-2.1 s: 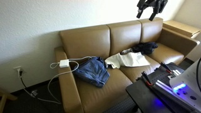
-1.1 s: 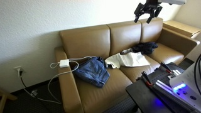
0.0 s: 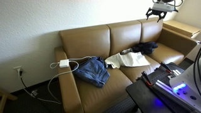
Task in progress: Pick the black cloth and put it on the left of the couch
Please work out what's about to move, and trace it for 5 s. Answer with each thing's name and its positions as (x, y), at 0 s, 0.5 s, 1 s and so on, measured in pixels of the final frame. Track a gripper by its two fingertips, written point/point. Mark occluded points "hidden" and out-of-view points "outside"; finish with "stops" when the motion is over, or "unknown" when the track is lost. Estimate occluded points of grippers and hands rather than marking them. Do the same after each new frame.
gripper: (157, 21)/(147, 20) (153, 24)/(145, 21) (152, 27)/(148, 23) (150, 27)/(146, 23) (151, 33)/(148, 29) (157, 40)/(154, 37) (158, 41)/(156, 38) (156, 35)/(153, 33) (157, 37)/(152, 35) (154, 41)/(150, 39) (150, 46)/(149, 42)

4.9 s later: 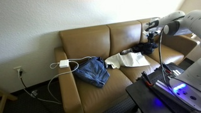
black cloth: (144, 48) (144, 48) (144, 48) (144, 48) (144, 48) (144, 48) (144, 48) (144, 48) (144, 49) (142, 47) (139, 43)
gripper: (151, 45)/(149, 42) (151, 47)/(151, 43) (155, 50)/(156, 47) (155, 50)/(155, 49) (151, 46)/(152, 44) (151, 48)/(152, 44) (151, 49)/(152, 46) (150, 48)/(151, 47) (151, 50)/(151, 50) (149, 42)/(149, 42) (146, 29)/(146, 29)

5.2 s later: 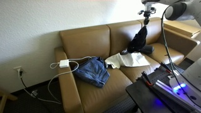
black cloth: (138, 41) (136, 42) (125, 40) (117, 40) (115, 43) (104, 46) (91, 48) (92, 59) (93, 69) stops
gripper: (145, 28)/(145, 28) (140, 29)/(140, 29) (126, 27)/(126, 27) (117, 26)/(116, 26) (115, 30)/(115, 30) (100, 35)/(99, 35) (86, 29)/(86, 29) (91, 43)/(91, 43) (99, 57)/(99, 57) (93, 57)/(93, 57) (97, 52)/(95, 53)

